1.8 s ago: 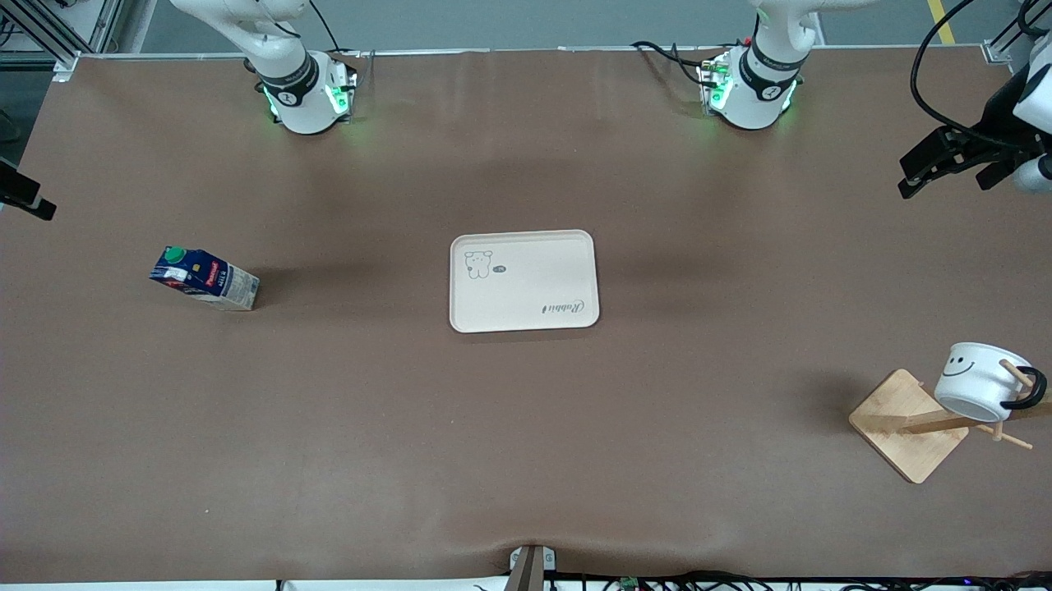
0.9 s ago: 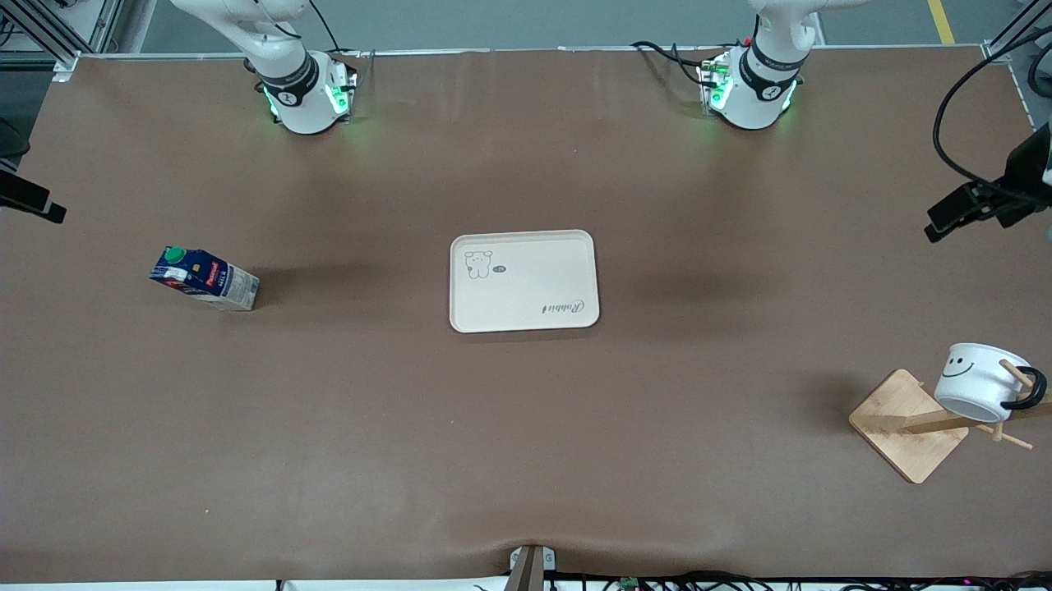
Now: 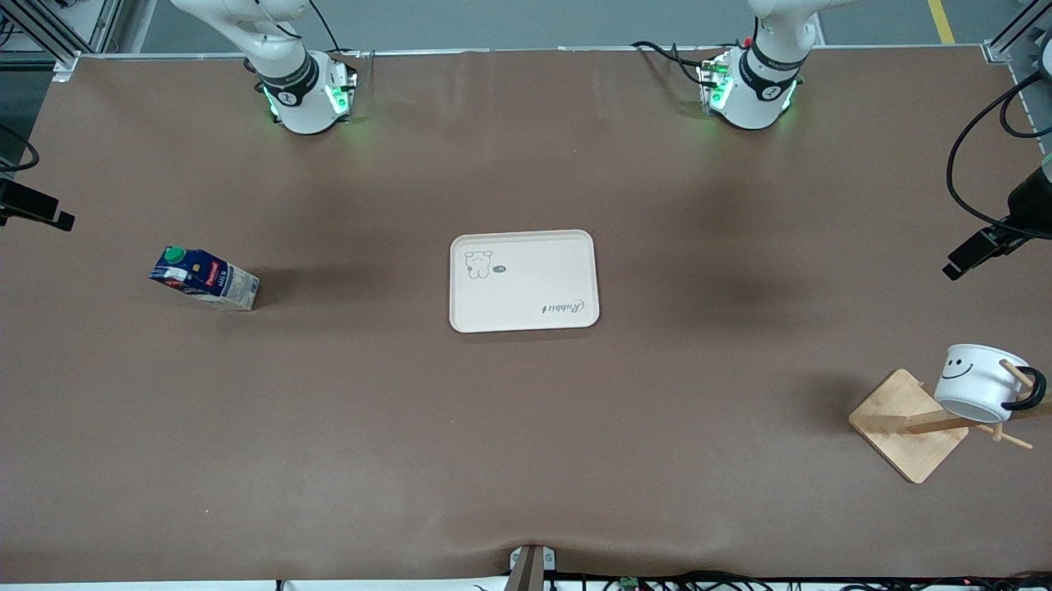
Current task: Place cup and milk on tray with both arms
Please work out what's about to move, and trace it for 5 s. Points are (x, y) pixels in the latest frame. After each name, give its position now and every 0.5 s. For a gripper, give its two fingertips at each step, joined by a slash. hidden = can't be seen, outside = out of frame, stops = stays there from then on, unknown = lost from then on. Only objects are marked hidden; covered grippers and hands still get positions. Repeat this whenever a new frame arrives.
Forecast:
white smiley cup: (985, 381) (985, 381) (985, 381) (985, 381) (985, 381) (983, 385) (964, 381) (942, 376) (827, 352) (723, 321) (616, 283)
robot's left gripper: (951, 274)/(998, 251) (968, 298)/(1001, 272) (969, 326)/(1005, 304) (990, 335)/(1036, 318) (967, 353)/(1007, 340) (966, 366)/(988, 360) (965, 367)/(969, 366) (923, 359)/(927, 358) (807, 333)/(811, 333) (708, 301)/(712, 300) (600, 263)/(603, 262)
robot's right gripper: (8, 219)/(69, 224) (11, 221)/(72, 226) (14, 222)/(75, 227) (11, 233)/(74, 234) (21, 244)/(82, 245) (26, 245)/(86, 247) (62, 258)/(115, 261) (82, 260)/(132, 271) (105, 271)/(155, 277) (129, 282)/(176, 287) (147, 267)/(191, 270)

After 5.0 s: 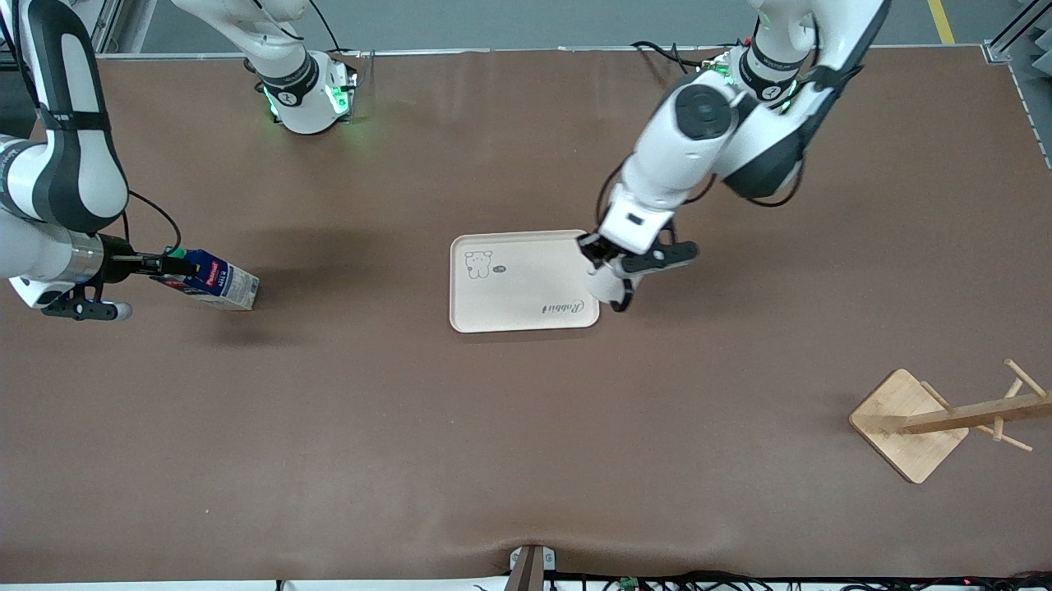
white smiley cup: (610, 281) hidden hidden hidden (572, 263) stops
blue milk carton: (207, 279) (207, 279) (203, 251) (241, 262) (279, 273) (336, 276) (405, 273) (462, 271) (471, 272) (481, 272) (486, 273)
robot's left gripper: (595, 261)/(598, 260) (542, 250)/(546, 249) (548, 258)/(551, 257) (540, 277)/(571, 267) (642, 320)/(695, 303) (826, 284)/(898, 272) (900, 244)/(977, 237) (924, 208)/(1002, 203) (923, 194)/(999, 189) (924, 192)/(1000, 186) (928, 185)/(1006, 180)
robot's right gripper: (147, 267)/(191, 270) (161, 269)/(198, 272) (158, 246)/(191, 249) (146, 259)/(180, 259) (212, 274)/(247, 272) (322, 268)/(359, 265) (399, 265)/(435, 265) (438, 267)/(472, 268) (455, 266)/(488, 266) (467, 270)/(499, 268) (456, 271)/(504, 270)

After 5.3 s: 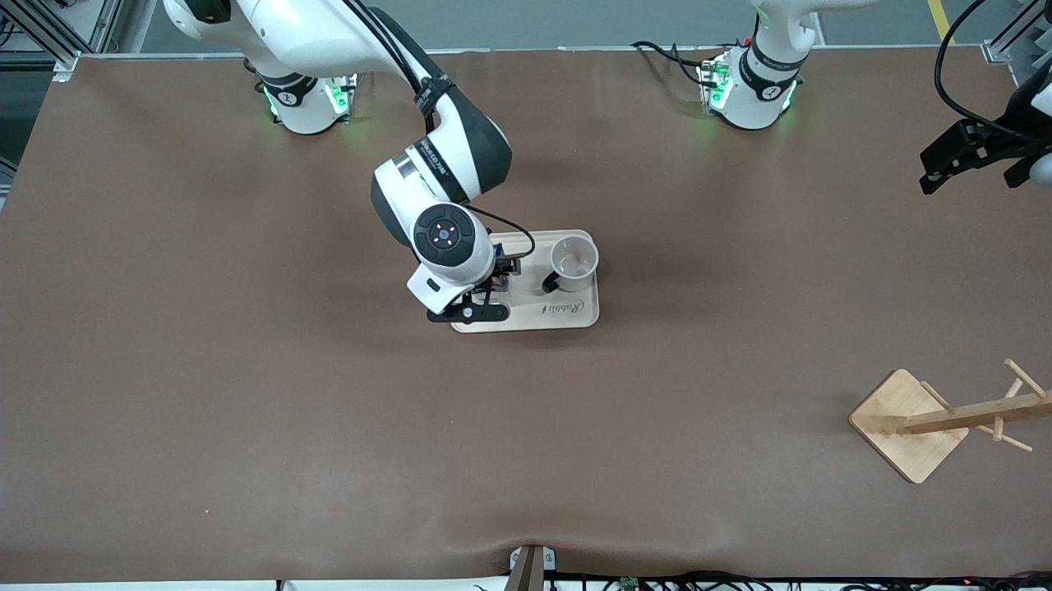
robot's right gripper: (454, 272)/(502, 271) (431, 261)/(483, 263) (394, 260)/(448, 270) (253, 264)/(307, 287) (136, 246)/(199, 265) (40, 213)/(106, 220) (3, 203)/(75, 197) (13, 203)/(82, 197) (20, 198)/(88, 193) stops

